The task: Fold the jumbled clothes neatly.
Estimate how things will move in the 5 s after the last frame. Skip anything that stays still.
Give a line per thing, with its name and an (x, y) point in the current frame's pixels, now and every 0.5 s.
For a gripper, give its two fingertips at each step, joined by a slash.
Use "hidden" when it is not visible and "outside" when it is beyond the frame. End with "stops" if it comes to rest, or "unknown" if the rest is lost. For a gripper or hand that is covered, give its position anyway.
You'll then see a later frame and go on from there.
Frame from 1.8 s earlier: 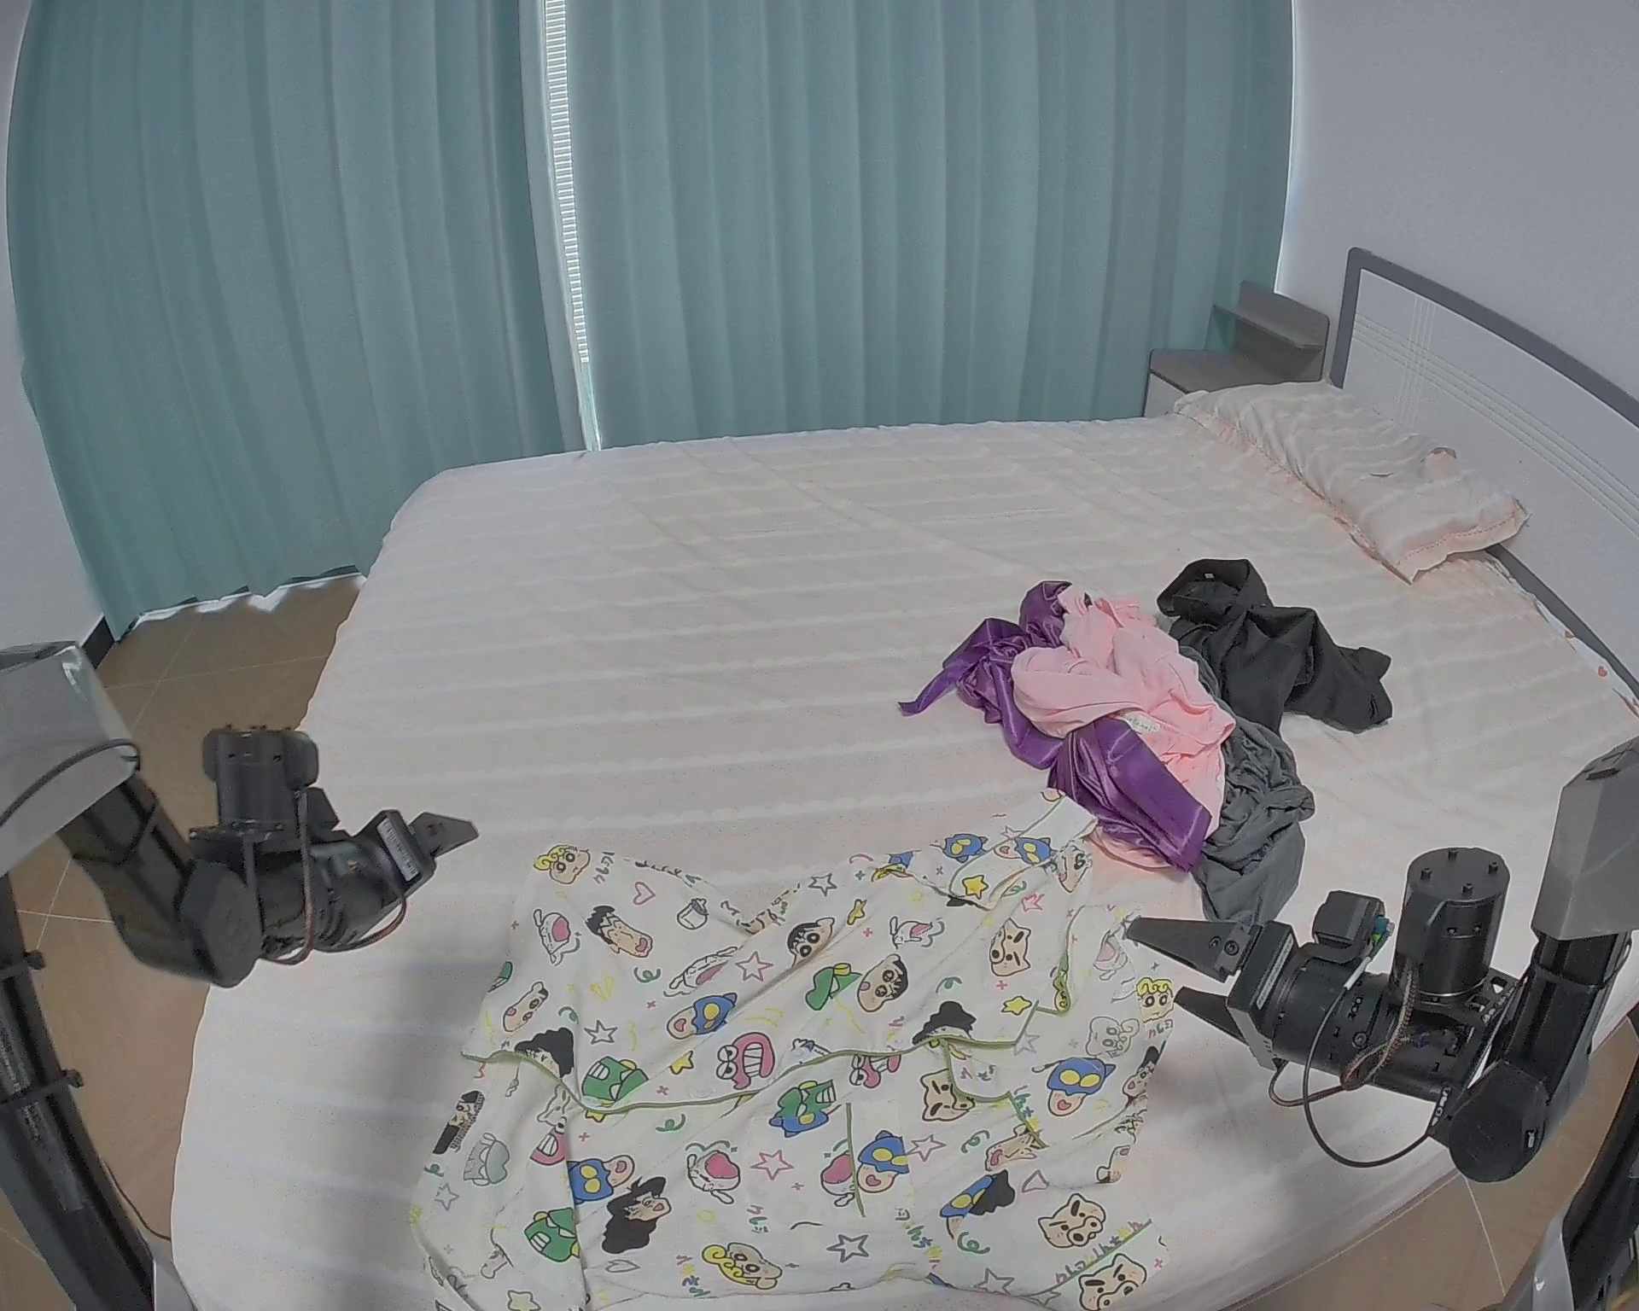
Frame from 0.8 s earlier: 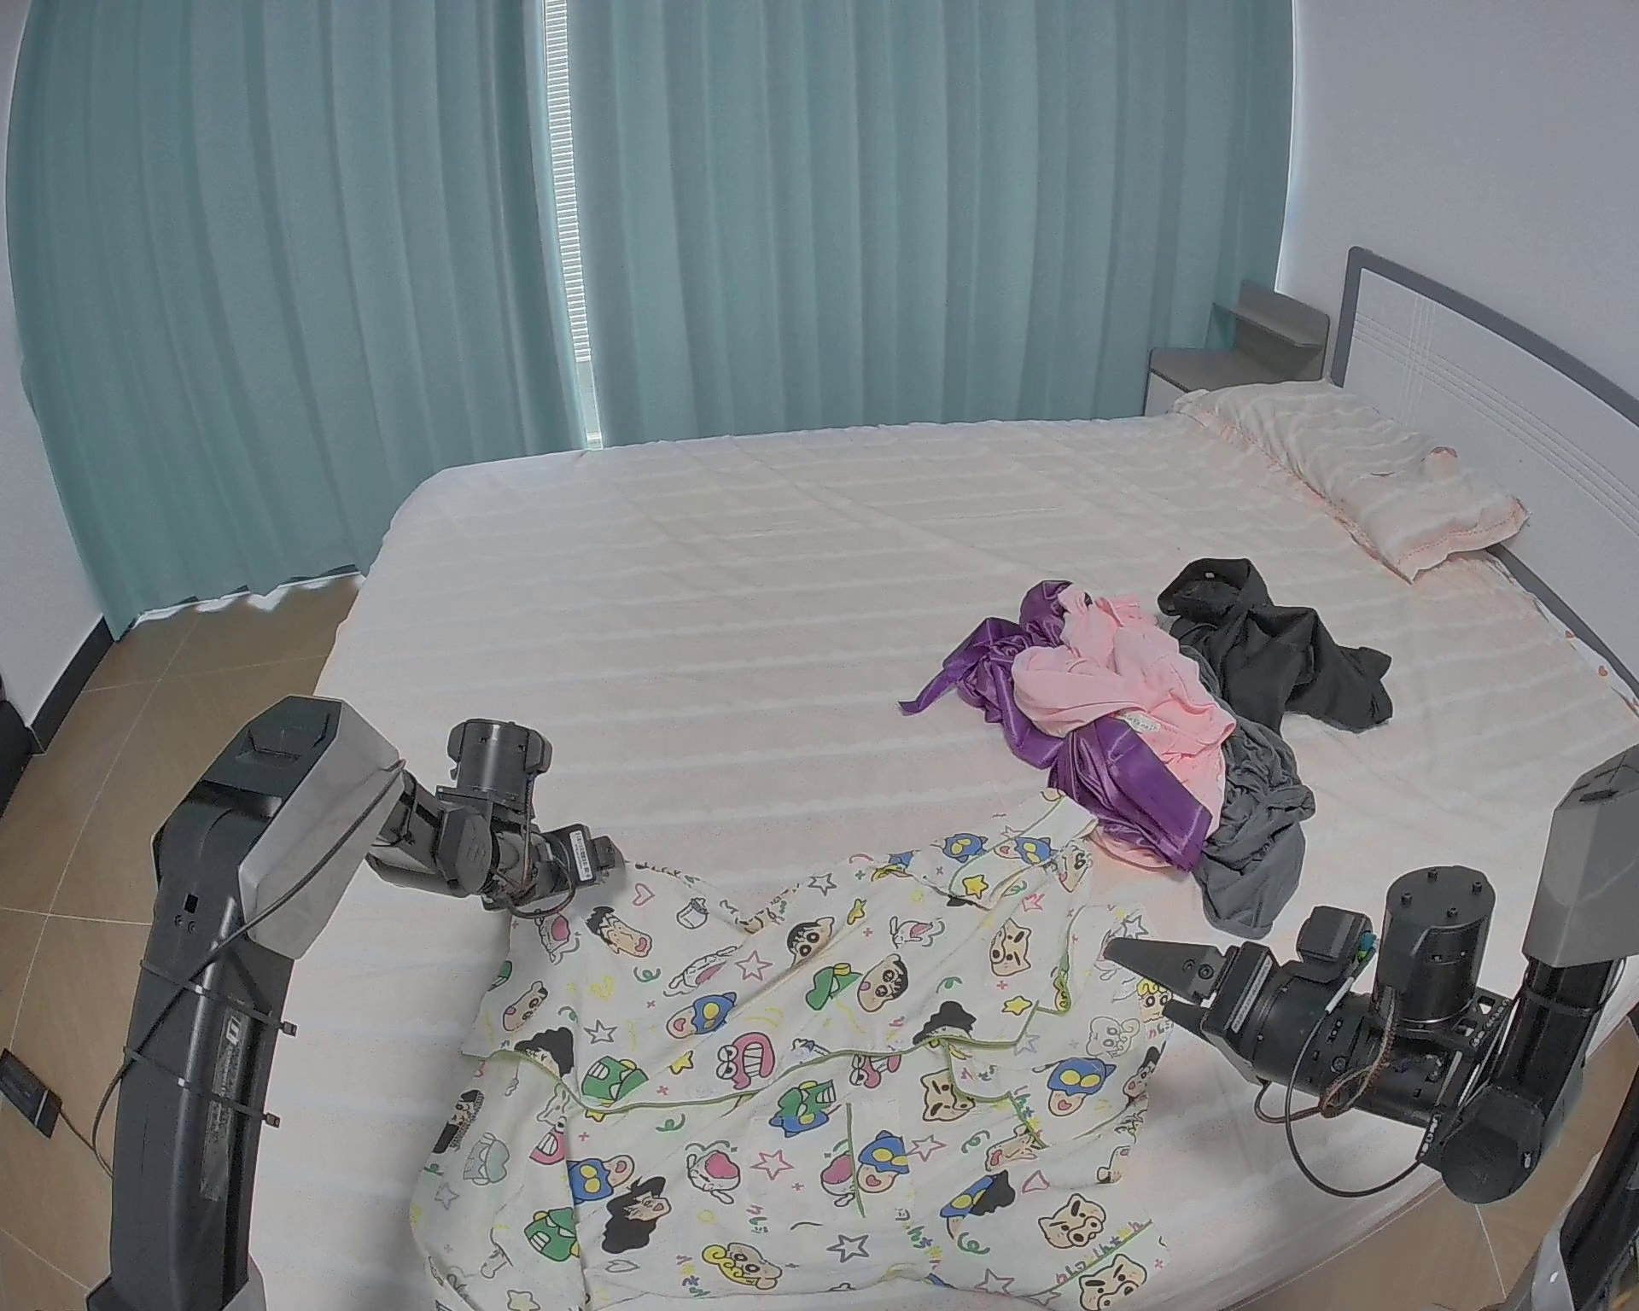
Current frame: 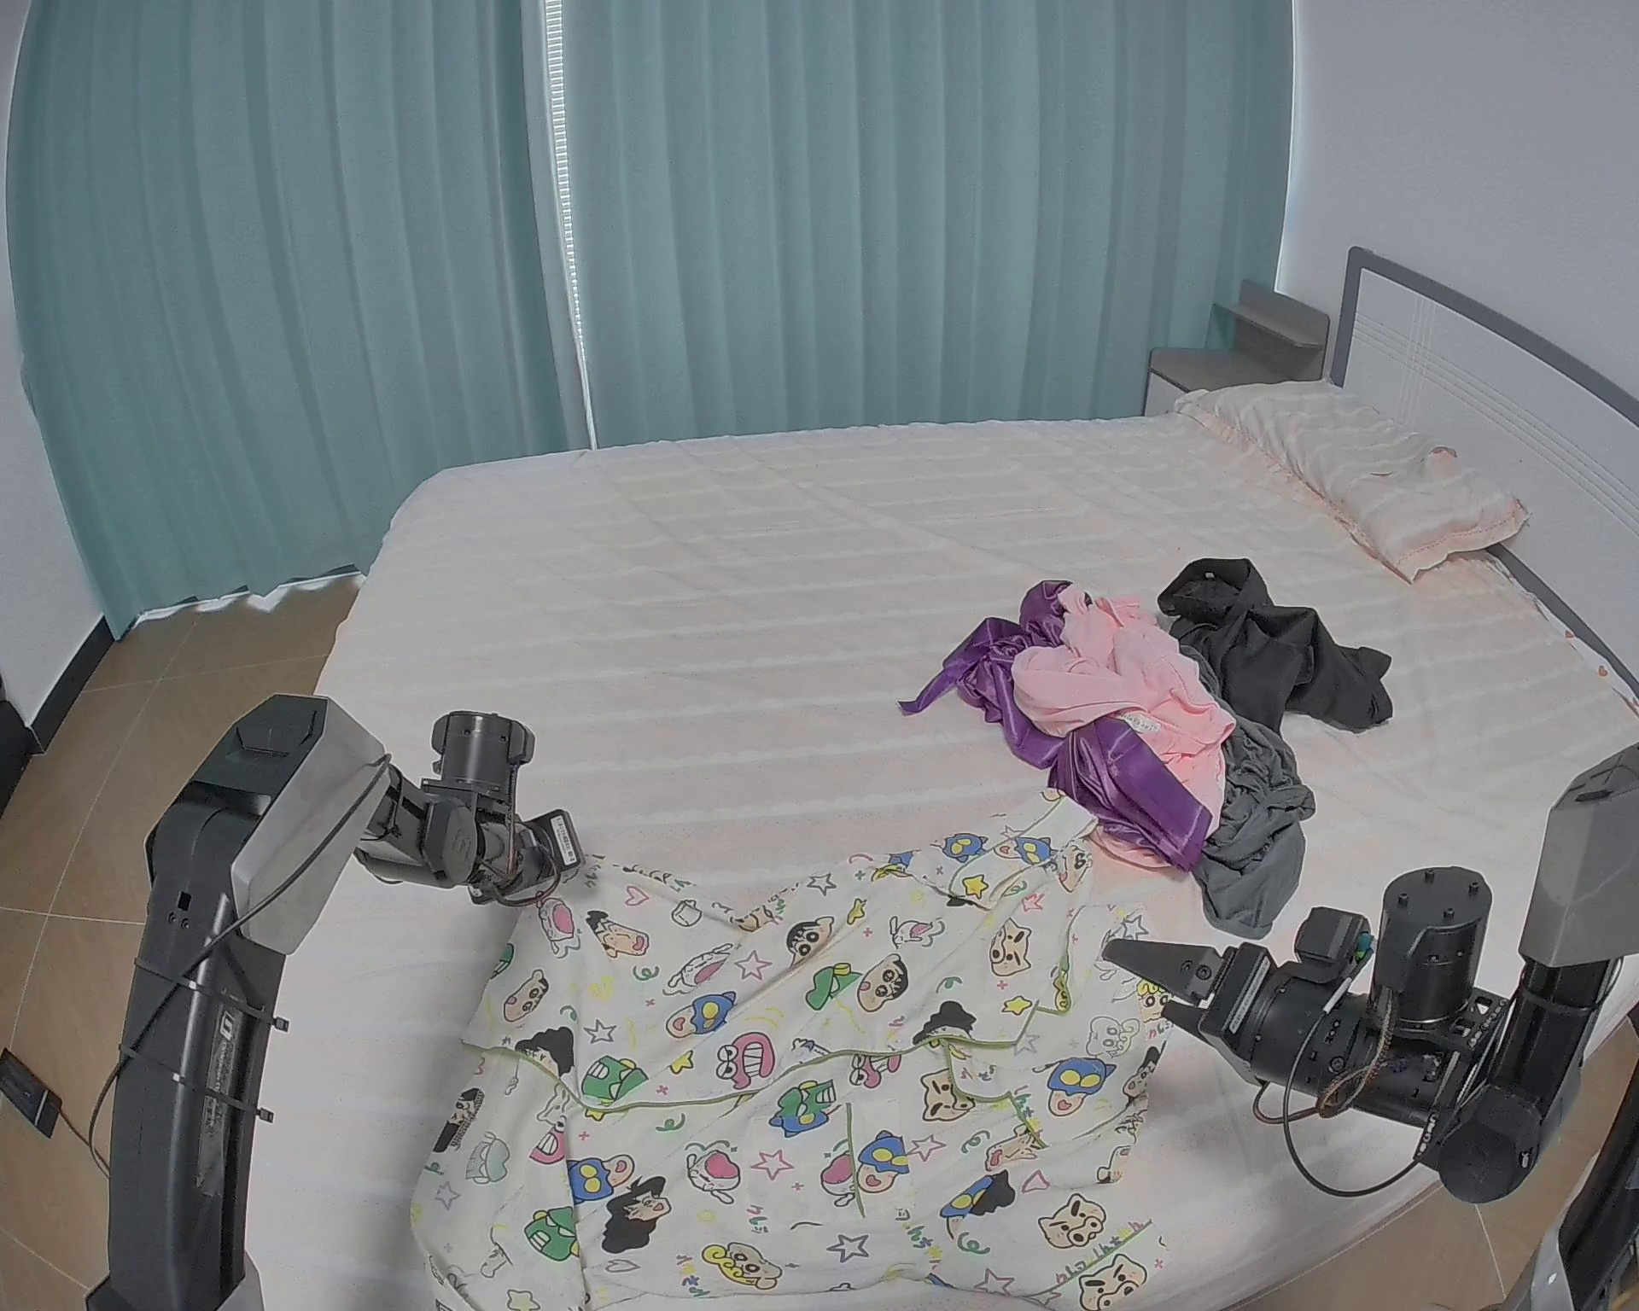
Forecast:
white cartoon-print pajama shirt: (807, 1083) (796, 1073) (796, 1073) (796, 1073) (796, 1073) (794, 1073) (784, 1069) (781, 1068) (781, 1068) (781, 1068) (786, 1055)
robot's left gripper: (547, 863)/(551, 861) (483, 828)/(487, 825) (418, 818)/(422, 816) (468, 863)/(529, 823) (487, 878)/(566, 841) (519, 860)/(522, 858) (464, 855)/(467, 854) (460, 857)/(464, 854) (422, 862)/(495, 813) (388, 858)/(457, 802) (380, 861)/(448, 804)
robot's right gripper: (1112, 948)/(1168, 1007) (1081, 881)/(1139, 942) (1012, 766)/(1079, 838) (999, 792)/(1065, 864) (994, 797)/(1061, 868) (977, 796)/(1046, 865) (945, 804)/(1017, 869) (922, 791)/(992, 857) (917, 808)/(989, 873) (955, 772)/(1008, 852) (994, 624)/(1033, 718)

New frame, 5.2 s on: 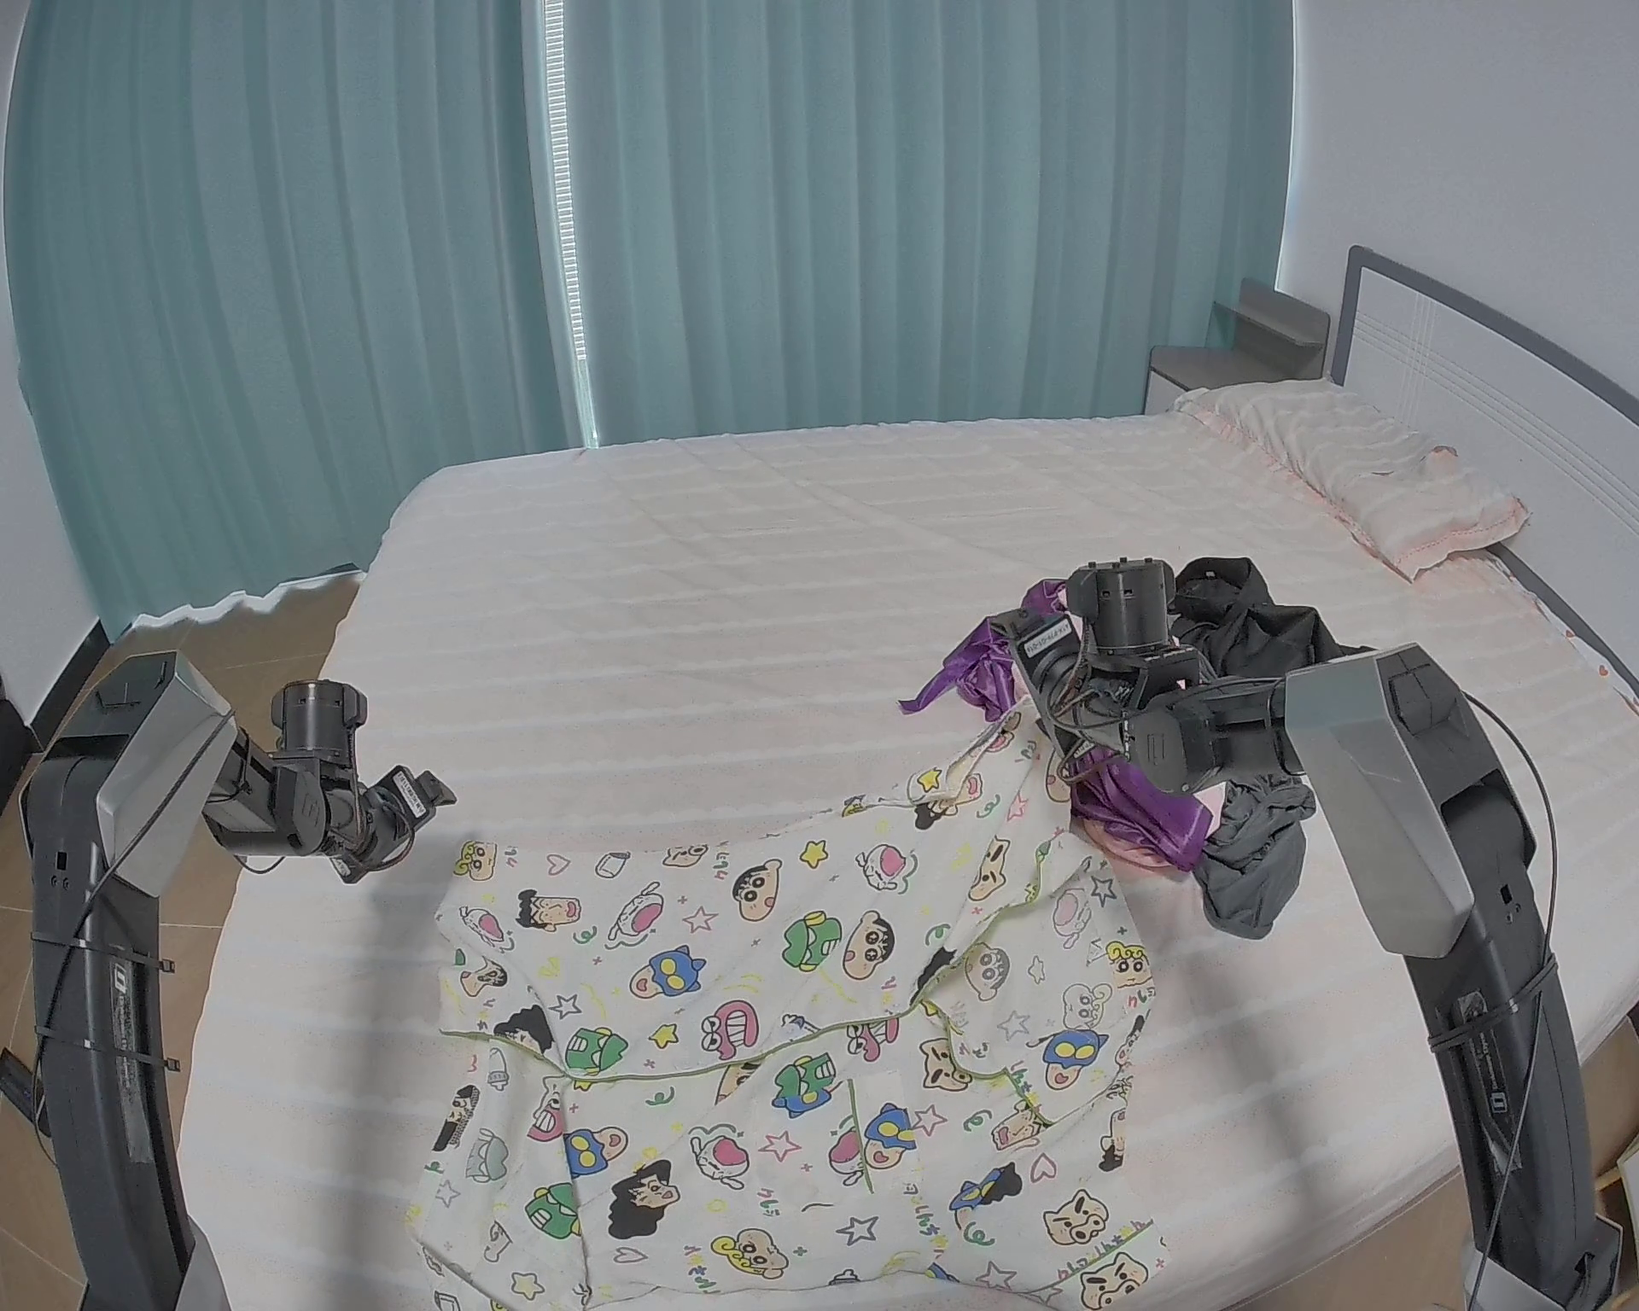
white cartoon-print pajama shirt: (789, 1047) (786, 1052) (786, 1052) (786, 1040) (787, 978) (789, 924) stops
robot's left gripper: (380, 860)/(448, 803) (382, 861)/(451, 805) (394, 875)/(462, 814) (396, 931)/(464, 863) (412, 1059)/(480, 983) (449, 1080)/(536, 1034) (442, 1039)/(533, 1106) (491, 1094)/(555, 1191) (527, 1138)/(553, 1180) (472, 1163)/(475, 1167) (437, 1172)/(440, 1175)
robot's right gripper: (1001, 640)/(1047, 731) (1003, 756)/(1062, 836) (1031, 700)/(1100, 778) (1066, 848)/(1150, 904) (1083, 930)/(1167, 979) (1085, 946)/(1159, 1002) (1088, 957)/(1161, 1012) stops

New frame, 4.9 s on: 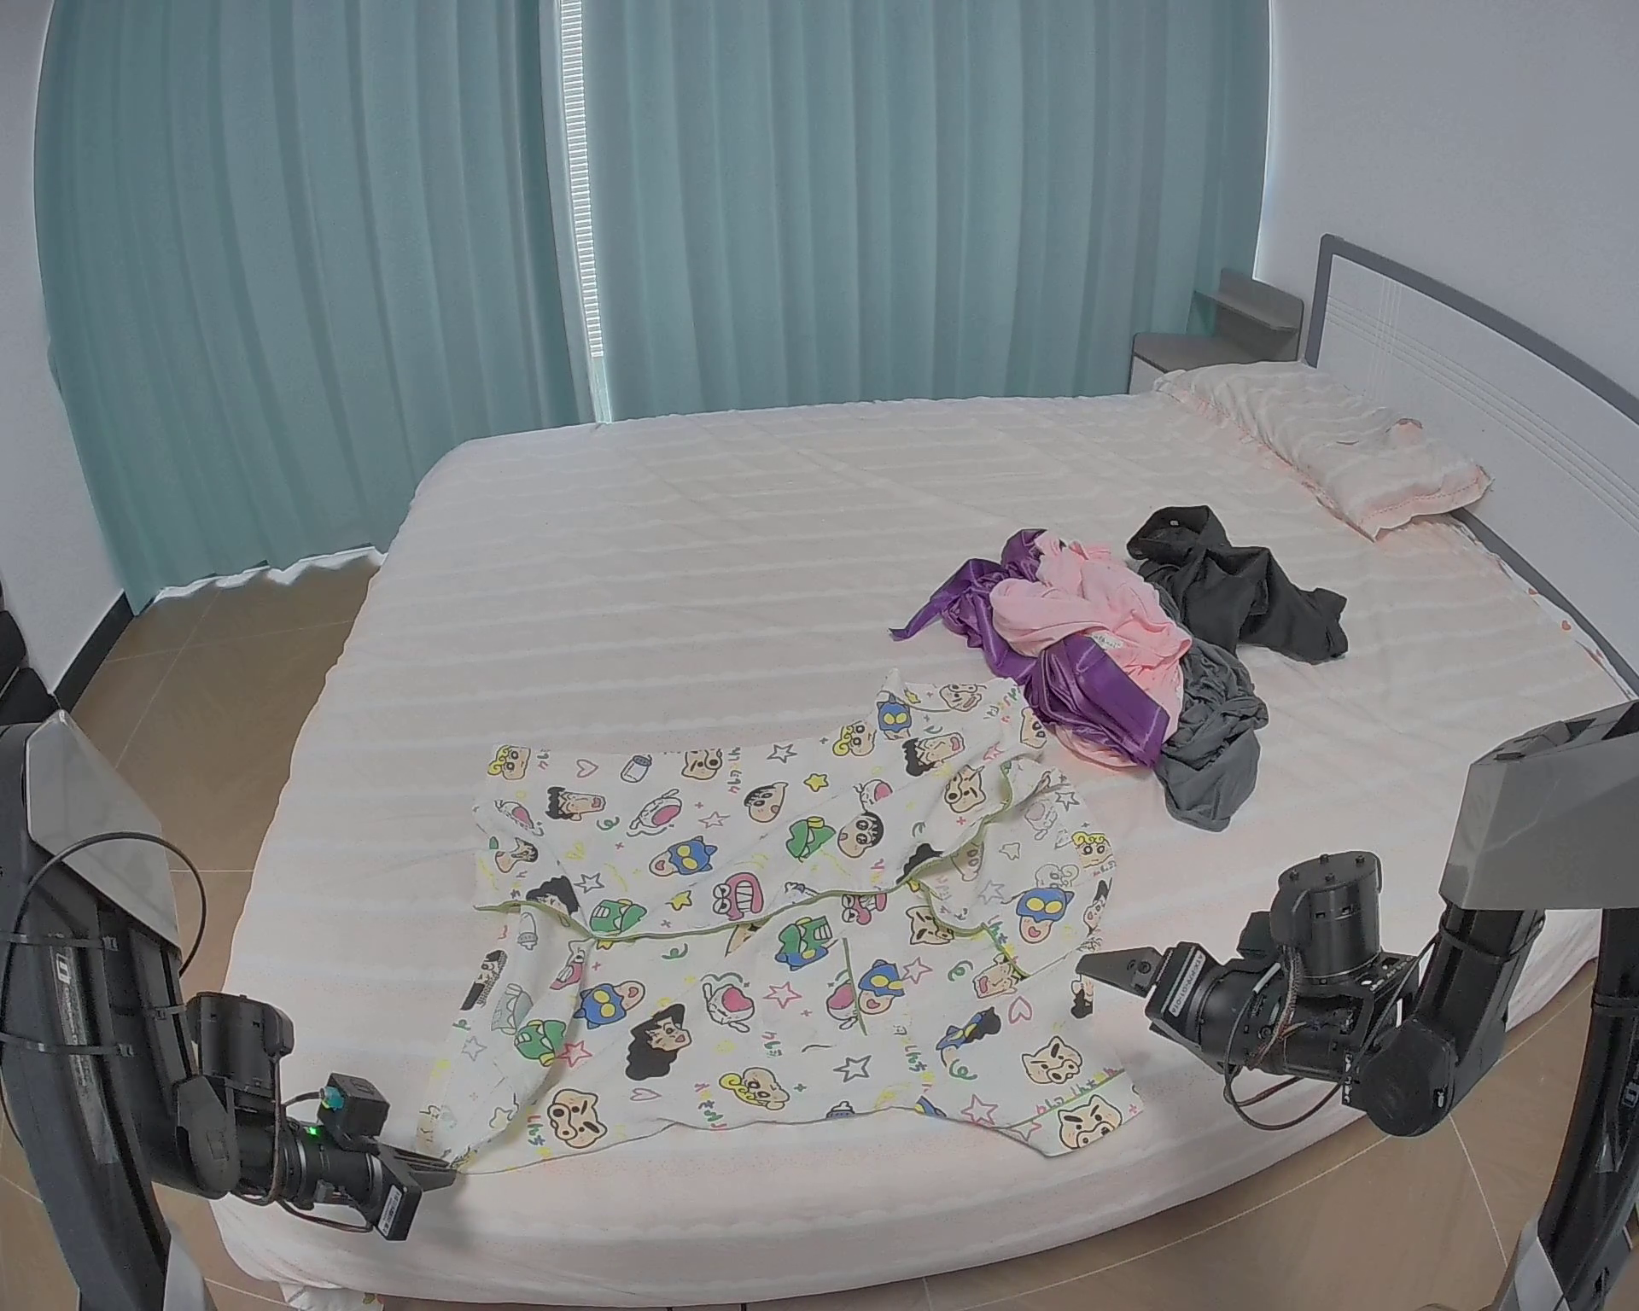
robot's left gripper: (445, 1173)/(449, 1176) (404, 1174)/(408, 1177) (353, 1131)/(437, 1172) (362, 1077)/(428, 1064) (431, 1019)/(490, 946) (460, 1045)/(532, 977) (460, 1063)/(532, 995) (479, 1054)/(550, 983) (479, 1011)/(483, 1008) (412, 931)/(415, 928) (399, 946)/(412, 932)

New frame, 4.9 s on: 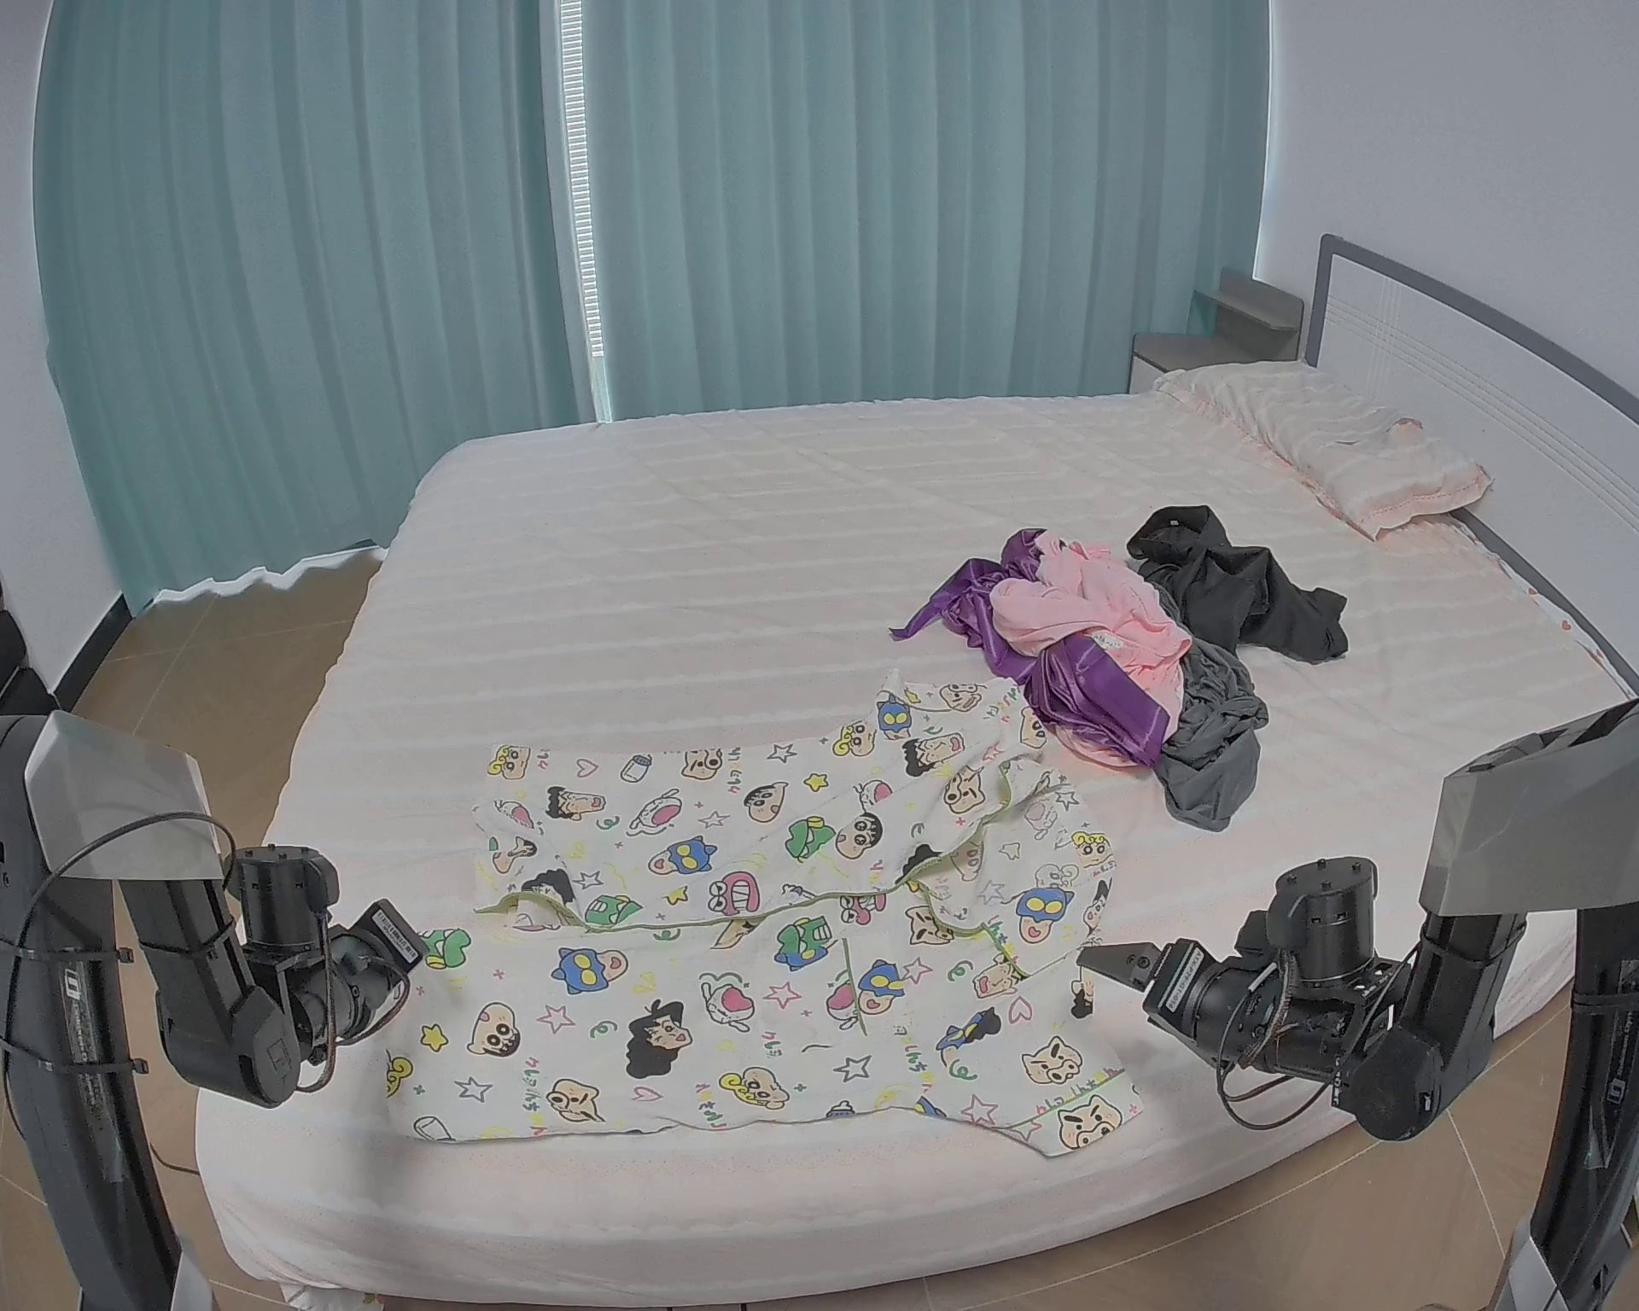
white cartoon-print pajama shirt: (776, 922) (776, 924) (776, 924) (774, 955) (773, 986) (773, 1006) (775, 1006) (781, 1004) (786, 1002) (790, 983) (791, 954)
robot's left gripper: (405, 942)/(409, 938) (364, 978)/(418, 906) (394, 968)/(426, 878) (395, 947)/(419, 850) (394, 950)/(419, 853) (394, 949)/(419, 852) (395, 951)/(420, 854) (394, 951)/(420, 855) (398, 959)/(425, 864) (401, 979)/(434, 886) (396, 983)/(430, 891)
robot's right gripper: (1085, 955)/(1153, 1012) (1111, 905)/(1174, 968) (1112, 797)/(1172, 868) (1095, 806)/(1156, 873) (1066, 845)/(1136, 901) (1051, 884)/(1124, 921) (1118, 894)/(1122, 896) (1165, 895)/(1168, 897) (1137, 883)/(1214, 928) (1120, 1006)/(1205, 1020) (1058, 1075)/(1149, 1059)

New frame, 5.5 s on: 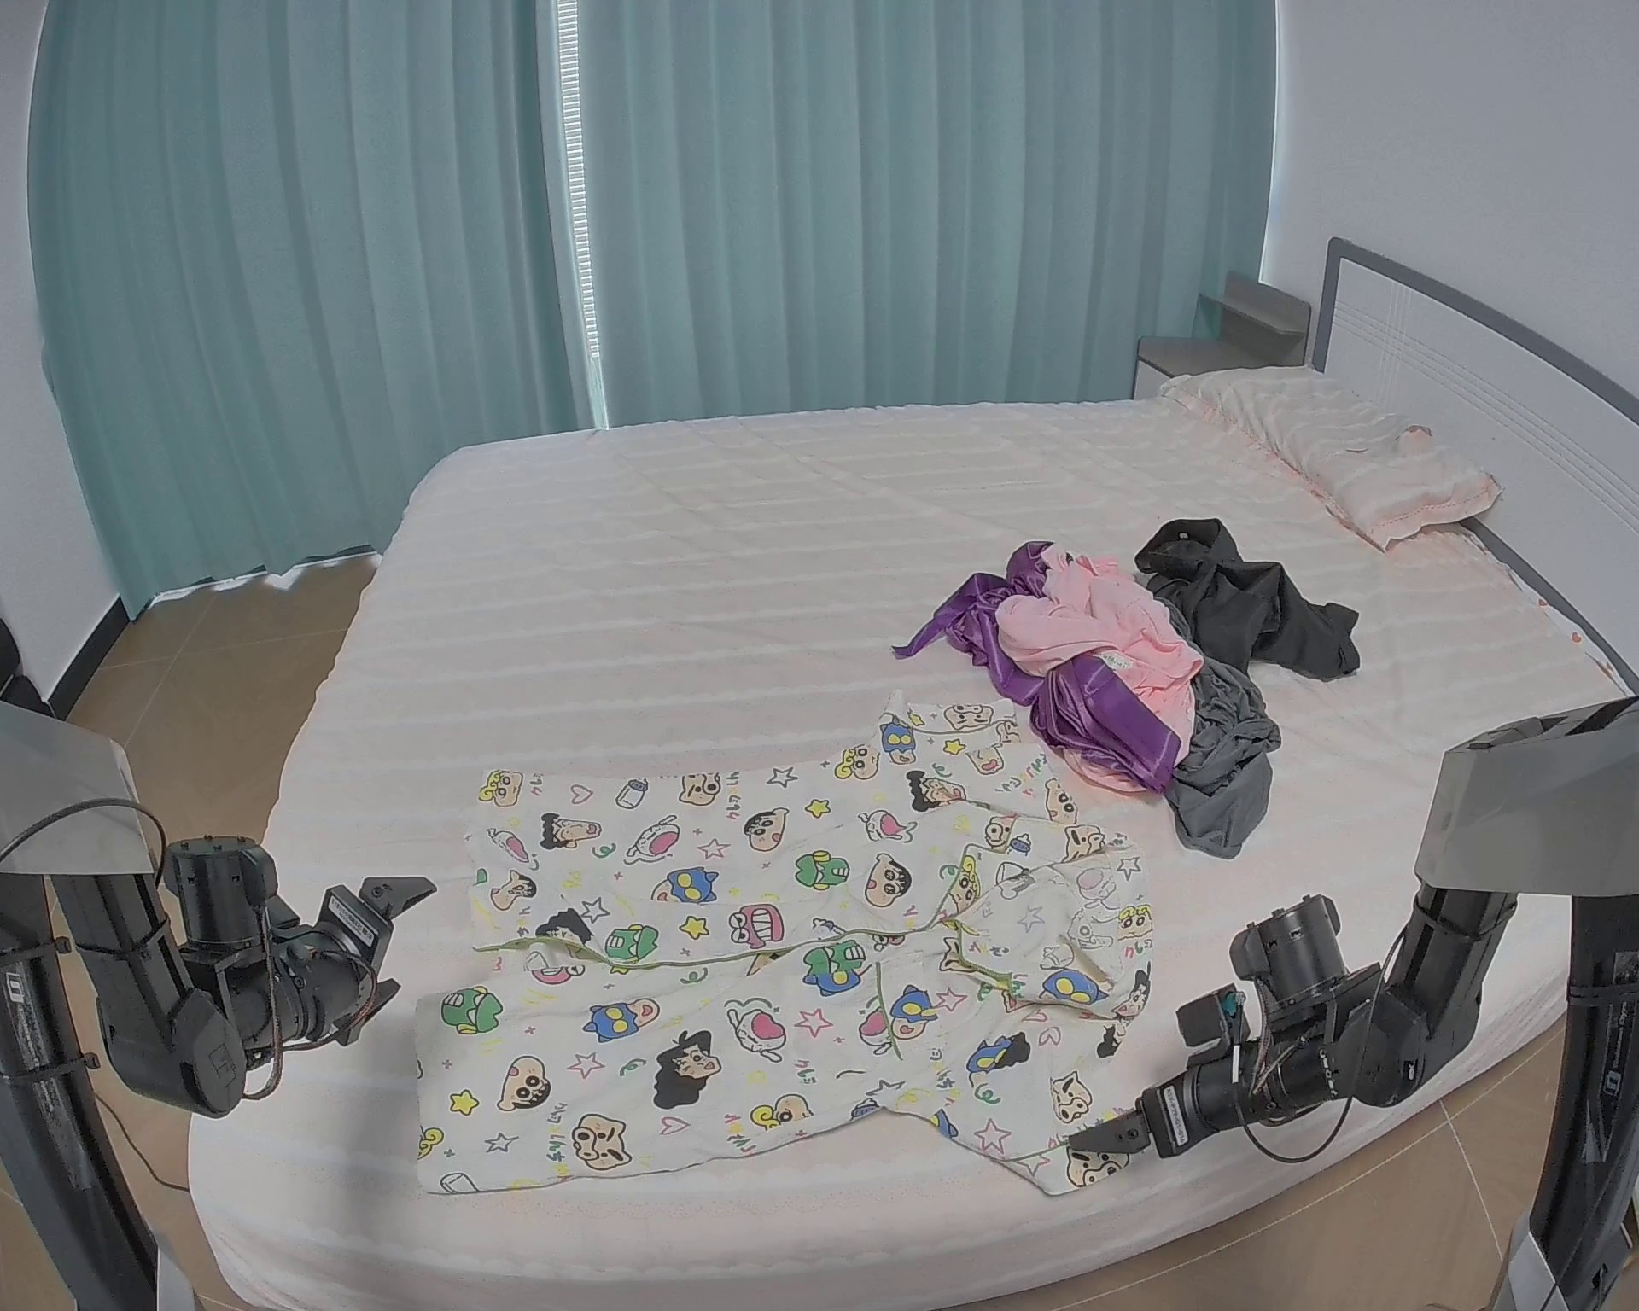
robot's right gripper: (1074, 1144)/(1157, 1099) (1077, 1159)/(1135, 1116) (1116, 1148)/(1119, 1146) (1068, 1143)/(1153, 1082) (1050, 1177)/(1132, 1108) (1104, 1157)/(1108, 1154) (1160, 1191)/(1164, 1188) (1193, 1184)/(1197, 1180) (1195, 1187)/(1200, 1184) (1179, 1204)/(1246, 1162) (1150, 1112)/(1257, 1069)

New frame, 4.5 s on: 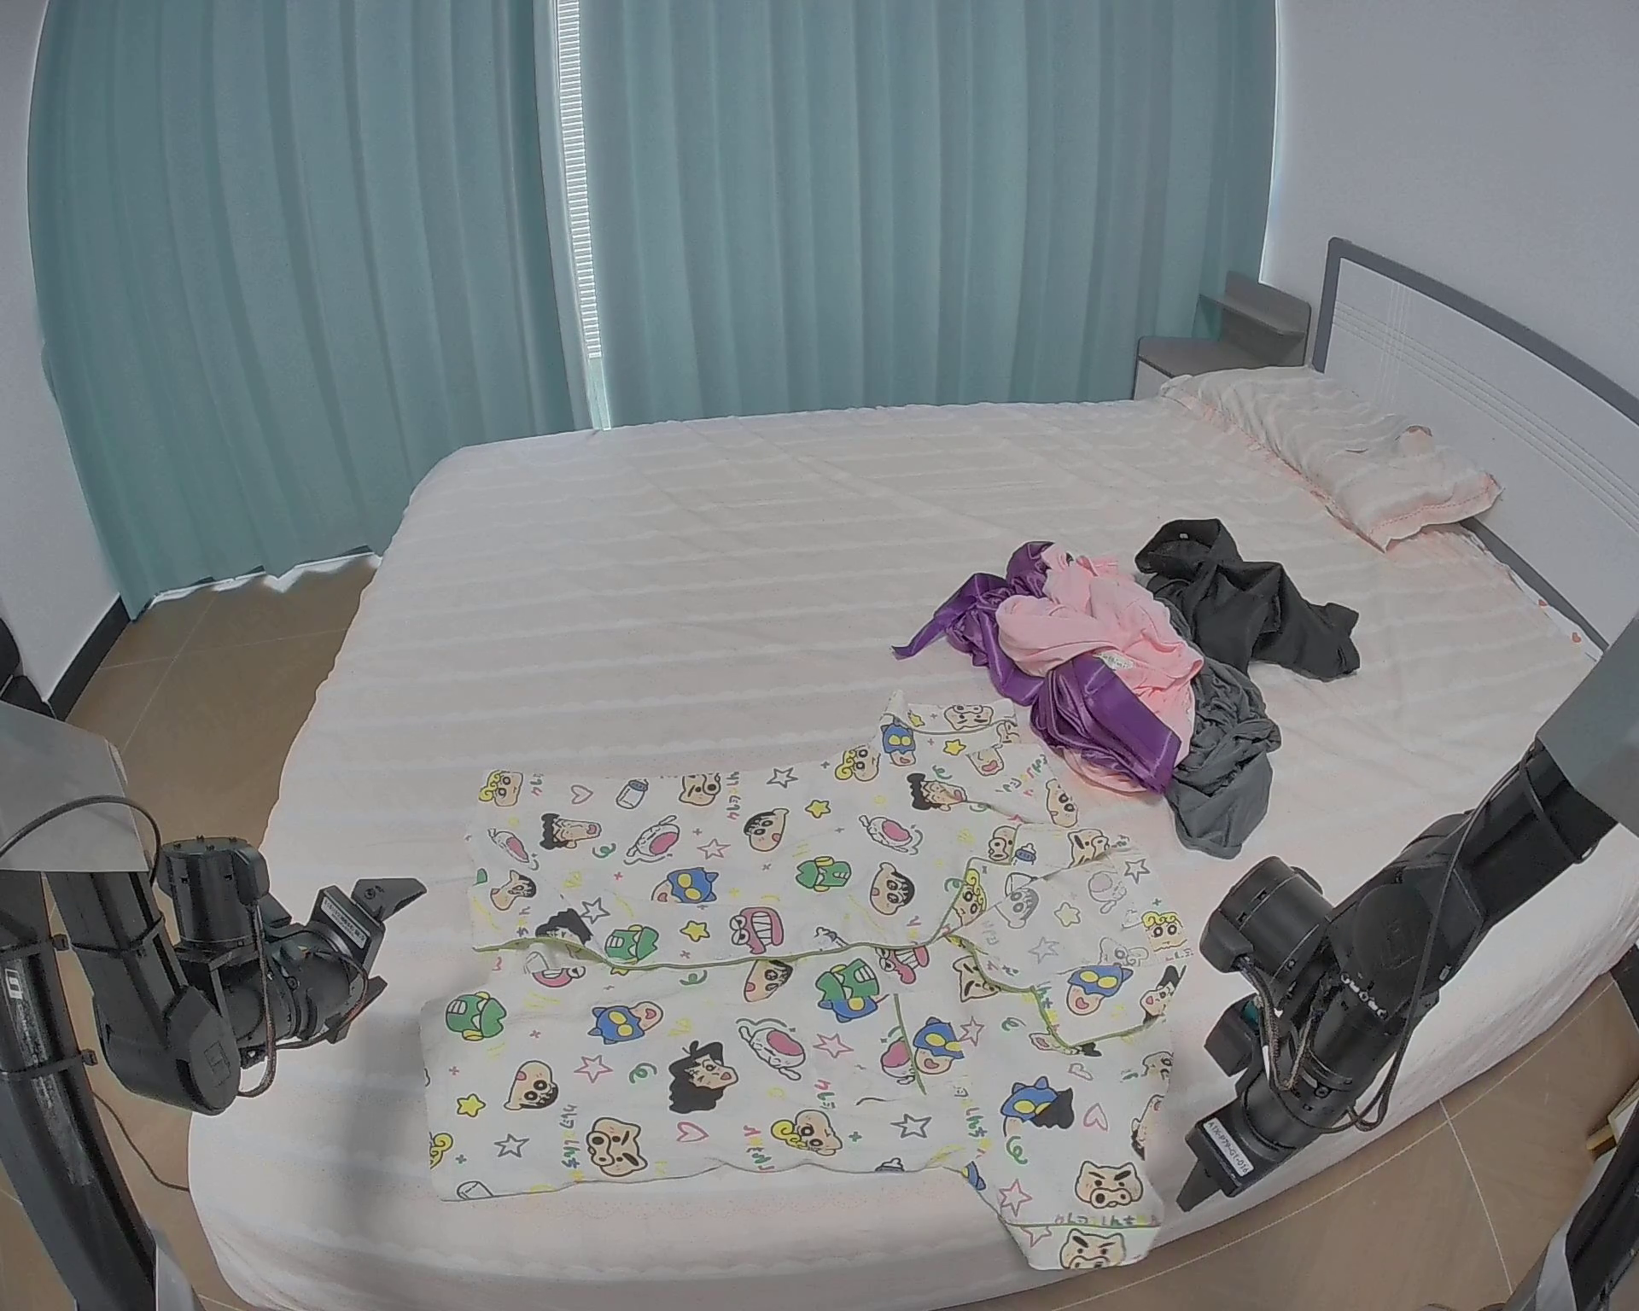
robot's left gripper: (381, 980)/(419, 891) (381, 978)/(418, 888) (391, 990)/(429, 901) (407, 962)/(457, 884) (475, 939)/(538, 856) (507, 944)/(578, 868) (513, 957)/(593, 892) (516, 939)/(578, 888) (486, 922)/(490, 919) (453, 942)/(503, 906) (445, 978)/(522, 909)
robot's right gripper: (1179, 1204)/(1246, 1162) (1150, 1112)/(1257, 1069) (1115, 1100)/(1223, 1068) (1041, 980)/(1149, 1003) (1017, 932)/(1117, 973) (1020, 944)/(1118, 985) (1022, 947)/(1119, 987) (1022, 949)/(1119, 990) (1022, 955)/(1120, 996) (1025, 955)/(1122, 996) (1044, 1049)/(1148, 1054)

